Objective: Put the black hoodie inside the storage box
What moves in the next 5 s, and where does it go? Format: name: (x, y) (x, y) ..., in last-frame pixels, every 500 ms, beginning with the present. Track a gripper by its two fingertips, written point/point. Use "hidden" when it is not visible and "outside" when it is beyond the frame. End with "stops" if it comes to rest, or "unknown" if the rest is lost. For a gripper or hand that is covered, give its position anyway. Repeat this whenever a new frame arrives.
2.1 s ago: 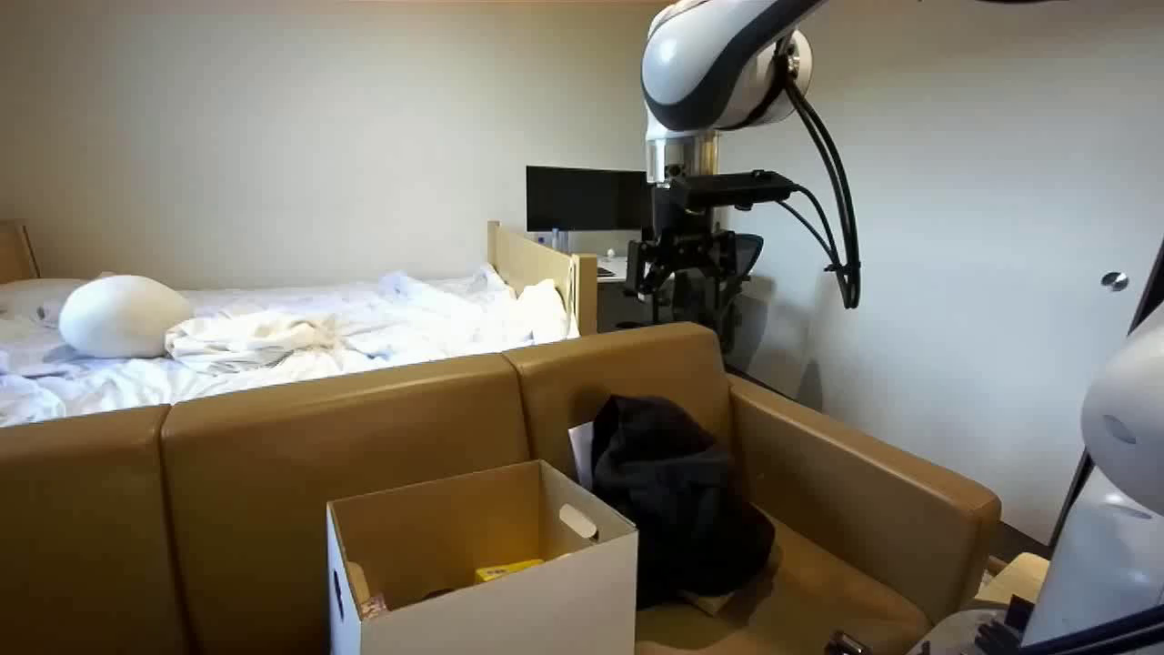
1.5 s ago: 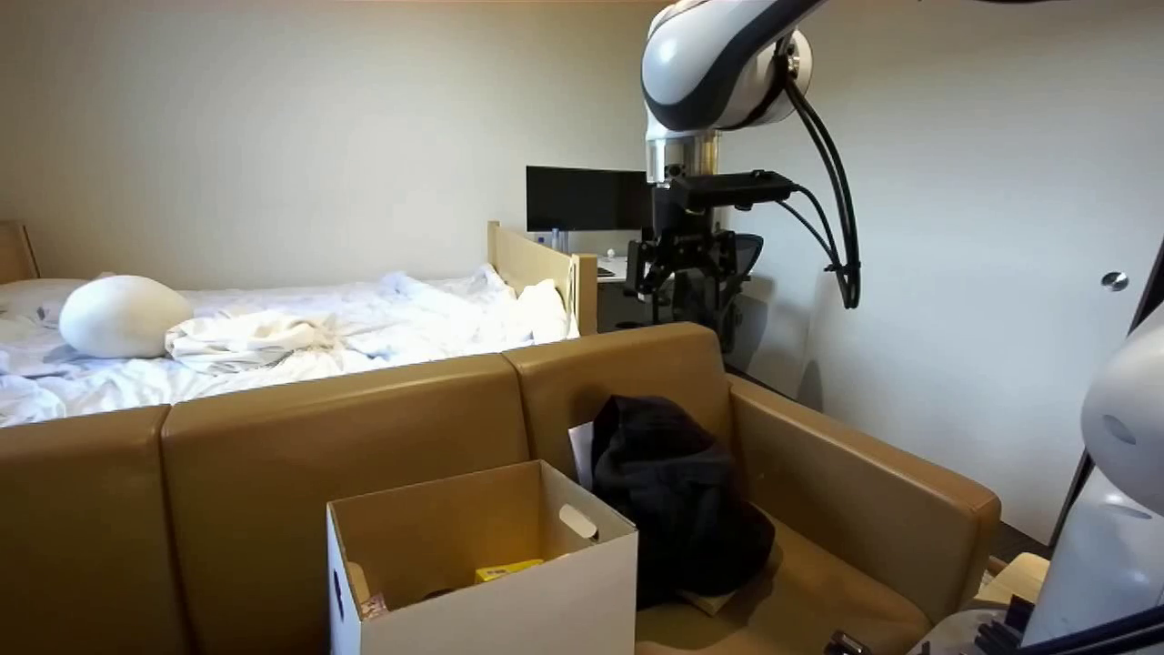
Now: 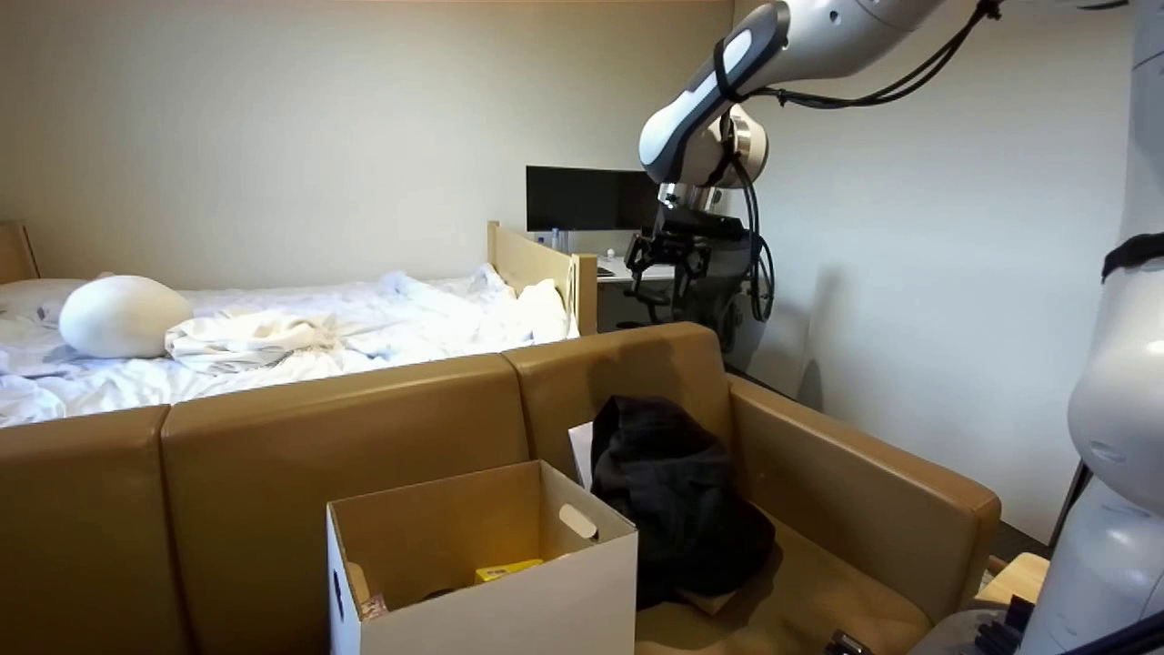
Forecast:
gripper: (681, 296)/(637, 291) (680, 313)/(637, 310) (680, 330)/(638, 327) (668, 379)/(628, 378) (660, 420)/(622, 421) (659, 436)/(625, 438) (654, 441)/(637, 442) (655, 447)/(648, 447) (663, 447)/(655, 448) (670, 446)/(663, 447) (642, 393)/(635, 393)

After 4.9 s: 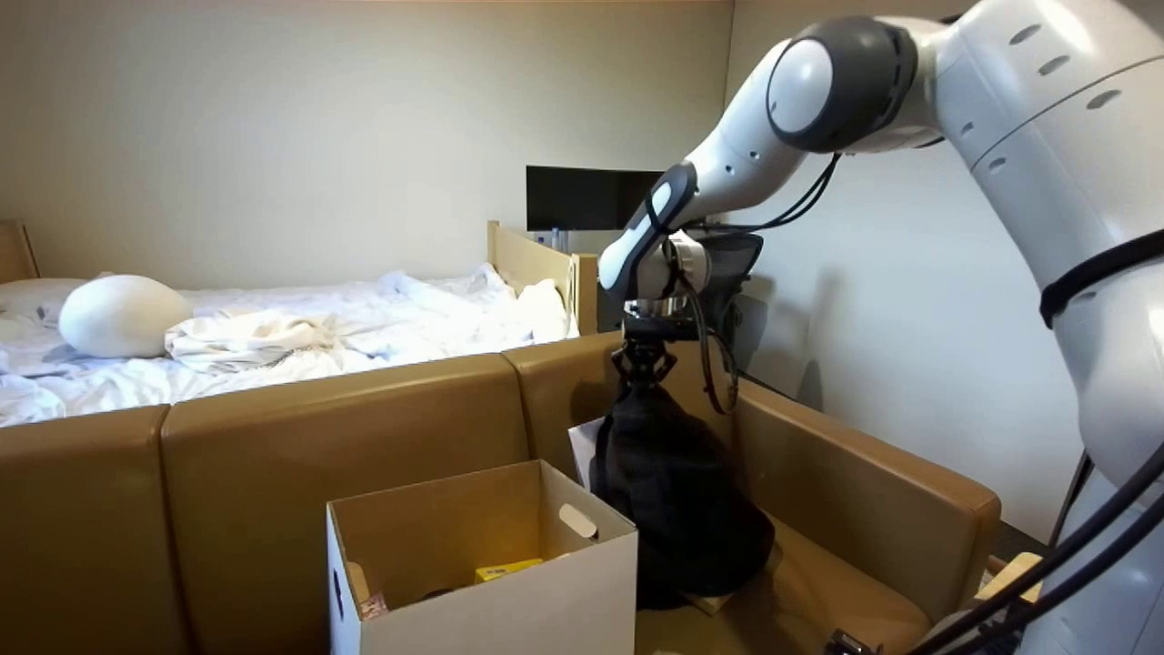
black hoodie: (675, 502) (682, 471) (690, 440) (688, 393) (680, 335) (673, 277) (648, 206) (616, 192) (540, 194) (517, 173) (550, 157)
gripper: (644, 400)/(637, 400) (674, 347)/(666, 348) (708, 277)/(698, 281) (727, 186)/(716, 189) (733, 181)/(721, 184) (710, 53)/(699, 56) outside outside outside outside outside

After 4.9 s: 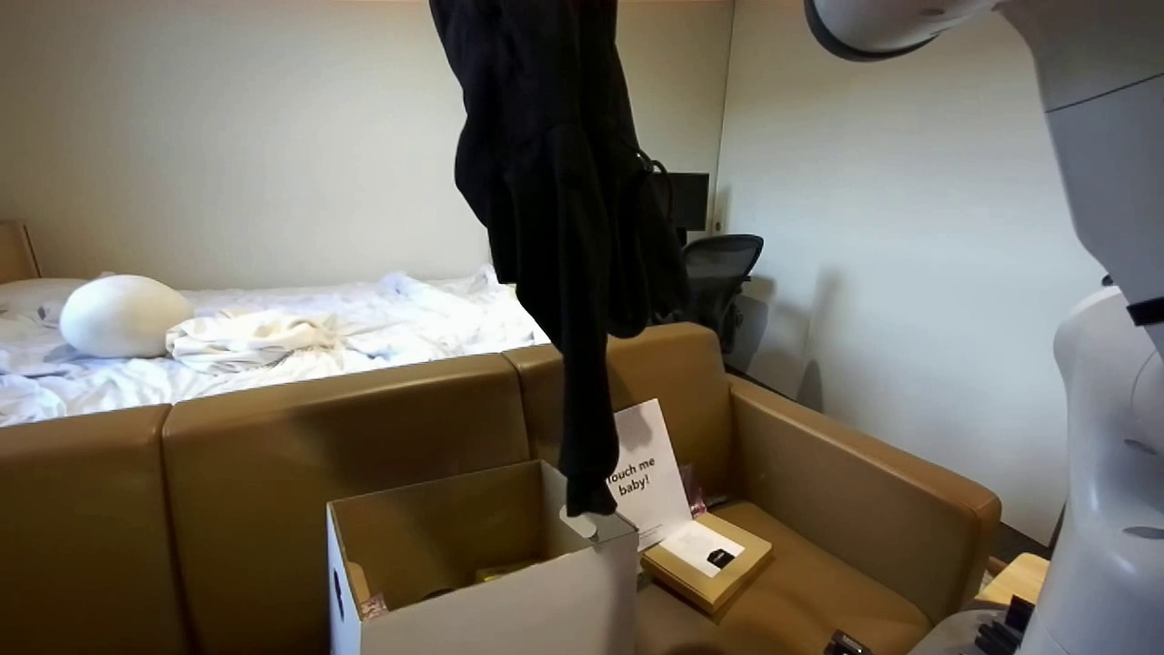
black hoodie: (558, 151) (493, 198) (473, 262) (463, 330) (456, 393) (470, 423) (484, 453) (501, 500) (513, 538) stops
gripper: outside outside outside (428, 26)/(422, 18) (462, 144)/(457, 141) (494, 227)/(489, 227) (481, 274)/(474, 277) (514, 280)/(497, 293) (549, 245)/(508, 280) (563, 192)/(510, 231) (578, 77)/(515, 110)

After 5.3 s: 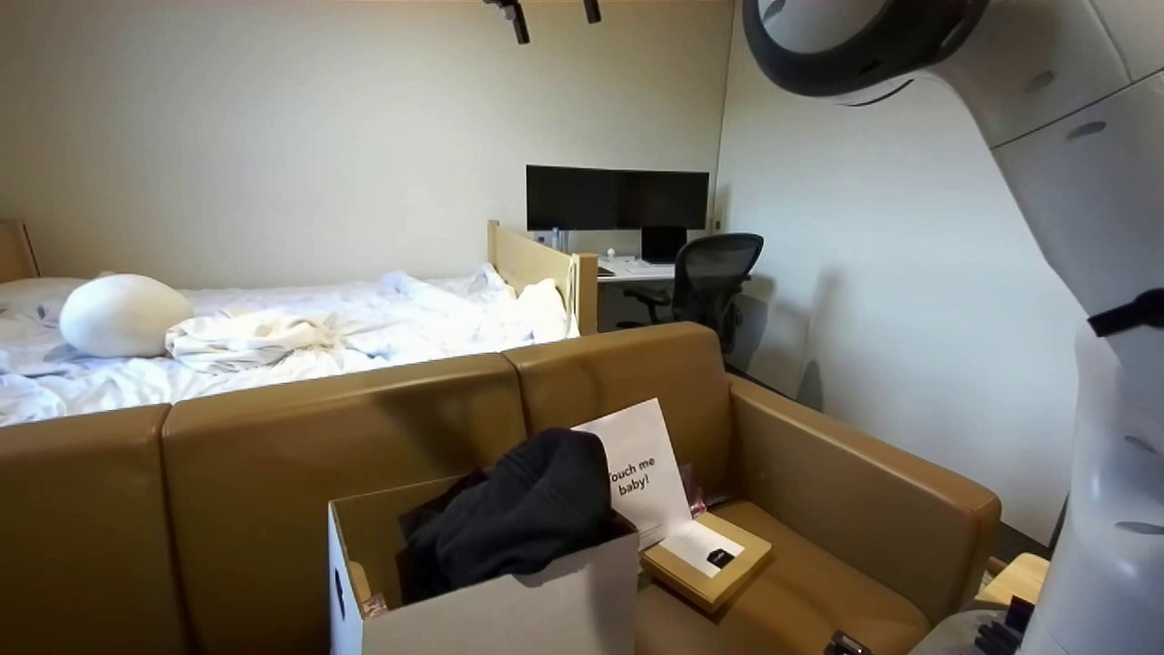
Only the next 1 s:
gripper: (594, 25)/(530, 45) outside outside

